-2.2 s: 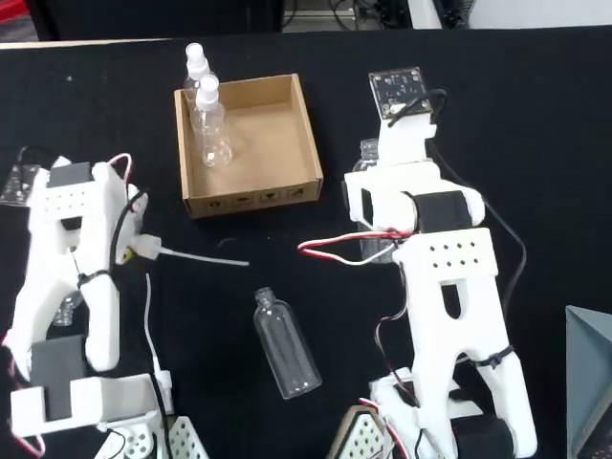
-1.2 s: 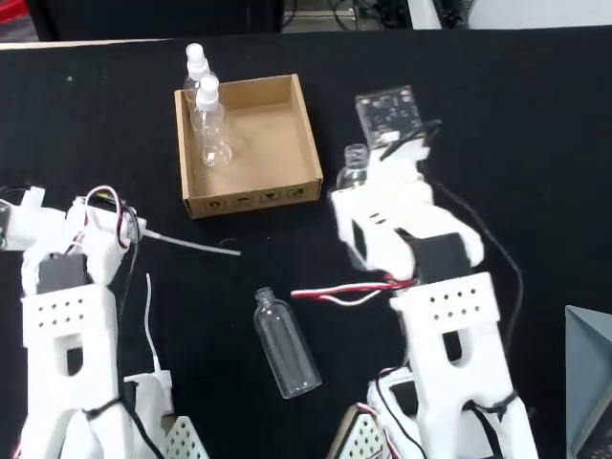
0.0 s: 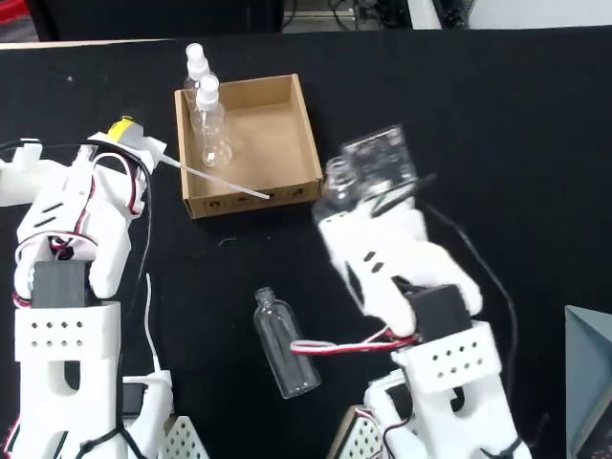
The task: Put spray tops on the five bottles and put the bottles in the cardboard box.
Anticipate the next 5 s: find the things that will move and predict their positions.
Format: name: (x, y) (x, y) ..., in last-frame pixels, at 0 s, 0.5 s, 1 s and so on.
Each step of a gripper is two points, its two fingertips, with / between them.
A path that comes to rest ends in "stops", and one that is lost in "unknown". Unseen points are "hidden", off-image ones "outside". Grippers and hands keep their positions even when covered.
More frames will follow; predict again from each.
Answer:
clear plastic bottle: (344, 219) (330, 231) (317, 244) (310, 252) (306, 258) (301, 260) stops
white spray top with tube: (182, 166) (168, 169) (155, 171) (153, 183) (159, 192) (159, 193) (164, 199) (183, 208) (191, 210) (213, 218) (236, 226)
left gripper: (126, 119)/(127, 142) (111, 123)/(114, 149) (96, 128)/(100, 155) (90, 143)/(97, 168) (98, 152)/(103, 176) (99, 152)/(104, 177) (104, 157)/(109, 181) (129, 163)/(132, 186) (140, 163)/(142, 187) (167, 167)/(165, 191) (194, 171)/(188, 194)
right gripper: (315, 209)/(363, 194) (299, 223)/(346, 202) (284, 237)/(328, 209) (277, 248)/(316, 206) (272, 254)/(295, 212) (268, 256)/(285, 210) stops

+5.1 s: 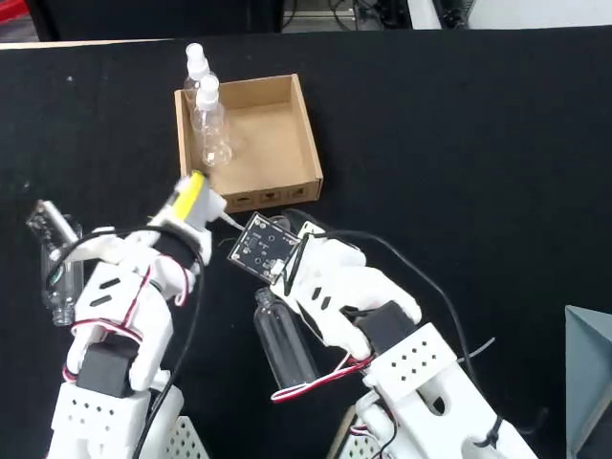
clear plastic bottle: (301, 260) (301, 260) (301, 260) (301, 260) (298, 256) (293, 251) (290, 248) (288, 248) stops
white spray top with tube: (240, 228) (249, 232) (251, 234) (262, 234) (261, 230) (262, 220) (265, 221) (270, 227) (273, 231) stops
left gripper: (199, 172)/(193, 195) (216, 176)/(208, 199) (223, 178)/(212, 200) (241, 169)/(206, 187) (210, 161)/(177, 187) (187, 157)/(158, 183) (207, 167)/(175, 186) (239, 180)/(202, 193) (251, 189)/(213, 196) (263, 197)/(224, 199) (232, 182)/(193, 189)
right gripper: (268, 256)/(284, 210) (268, 256)/(283, 212) (268, 256)/(283, 212) (268, 256)/(284, 210) (264, 253)/(285, 209) (259, 244)/(289, 205) (257, 241)/(291, 204) stops

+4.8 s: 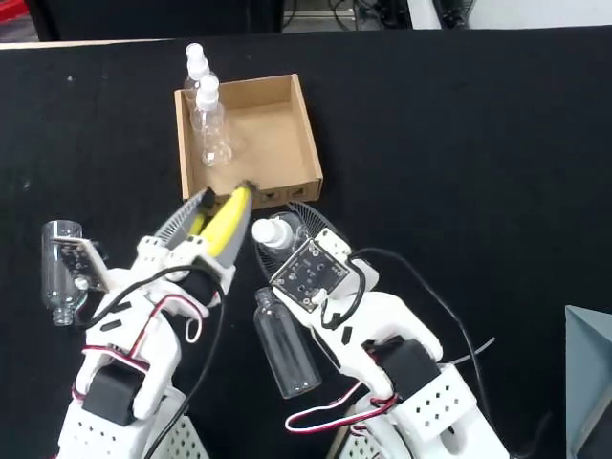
clear plastic bottle: (286, 246) (285, 244) (286, 245) (290, 240) (294, 233) (272, 201) (251, 173) (229, 148) (219, 146) (215, 153) (214, 161)
white spray top with tube: (274, 235) (274, 233) (276, 231) (281, 223) (284, 214) (261, 182) (244, 150) (223, 118) (210, 114) (207, 124) (207, 136)
left gripper: (249, 184)/(210, 188) (207, 179)/(168, 190) (164, 182)/(128, 199) (139, 190)/(105, 211) (125, 193)/(92, 216) stops
right gripper: (255, 242)/(289, 203) (255, 240)/(288, 203) (256, 237)/(288, 204) (254, 229)/(290, 197) (254, 220)/(291, 186) (237, 195)/(273, 161) (216, 165)/(256, 137) (196, 140)/(239, 118) (187, 137)/(230, 118) (185, 143)/(228, 125) (187, 150)/(228, 132)

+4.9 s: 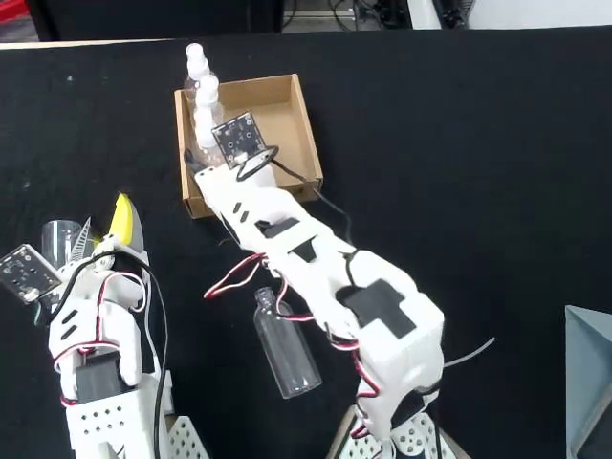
clear plastic bottle: (214, 161) (215, 164) (217, 165) (219, 165) (221, 166) stops
right gripper: (186, 149)/(228, 132) (187, 152)/(228, 135) (190, 153)/(238, 133) (193, 152)/(247, 131) (196, 156)/(249, 133) (198, 161)/(251, 135) (203, 165)/(258, 140) (210, 168)/(265, 143) (217, 172)/(272, 145) (224, 175)/(279, 147) (235, 210)/(283, 178)

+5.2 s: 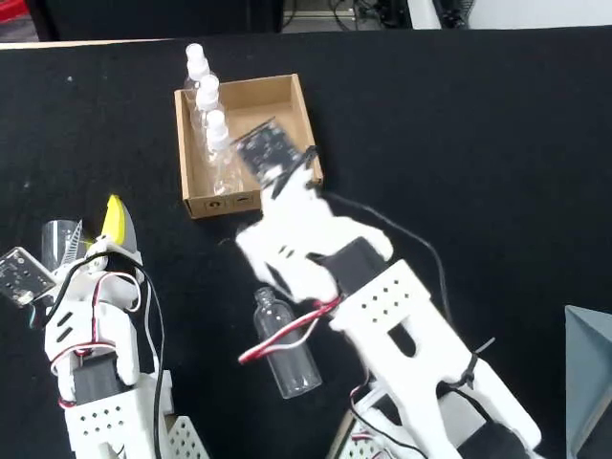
clear plastic bottle: (286, 344) (286, 344) (286, 344) (284, 344) (274, 344) (281, 333) (297, 317) (315, 300) (334, 284) (353, 268) (359, 265)
left gripper: (113, 194)/(81, 219) (113, 194)/(81, 219) (113, 194)/(81, 219) (113, 194)/(81, 219) (113, 194)/(81, 219) (113, 194)/(81, 219) (113, 194)/(81, 219) (125, 201)/(92, 224) (146, 214)/(111, 231) (166, 226)/(129, 239) (200, 237)/(161, 239)
right gripper: (239, 228)/(285, 194) (241, 264)/(286, 235) (243, 301)/(288, 276) (245, 331)/(287, 309) (243, 330)/(281, 312) (253, 318)/(290, 303) (270, 297)/(310, 285) (290, 277)/(332, 270) (313, 256)/(356, 256) (337, 236)/(381, 242) (342, 233)/(386, 239)

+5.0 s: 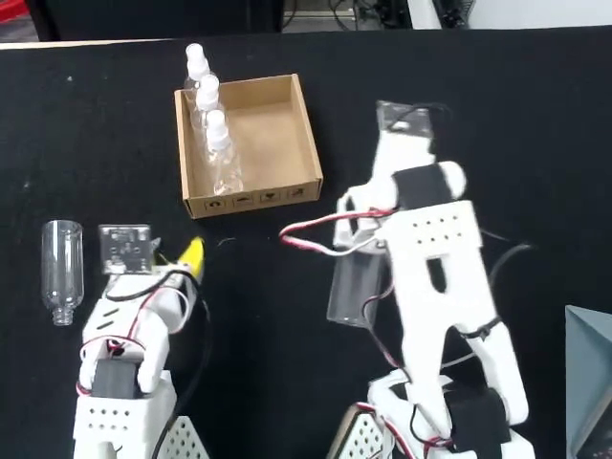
clear plastic bottle: (359, 265) (380, 258) (401, 252) (414, 247) (425, 244) (468, 243) (476, 242) (484, 240) (494, 241) (504, 242) (514, 243)
left gripper: (200, 237)/(161, 239) (234, 266)/(197, 256) (268, 295)/(233, 274) (298, 319)/(265, 288) (314, 326)/(282, 292) (330, 321)/(304, 290) (351, 346)/(330, 313) (371, 371)/(357, 337) (380, 386)/(370, 351) (380, 395)/(375, 360) (380, 403)/(380, 368)
right gripper: (342, 233)/(386, 239) (368, 226)/(409, 238) (394, 218)/(433, 236) (409, 213)/(447, 235) (423, 210)/(458, 235) (475, 209)/(502, 243) (484, 208)/(510, 242) (494, 207)/(519, 242) (504, 208)/(528, 243) (515, 209)/(538, 245) (526, 211)/(548, 248)

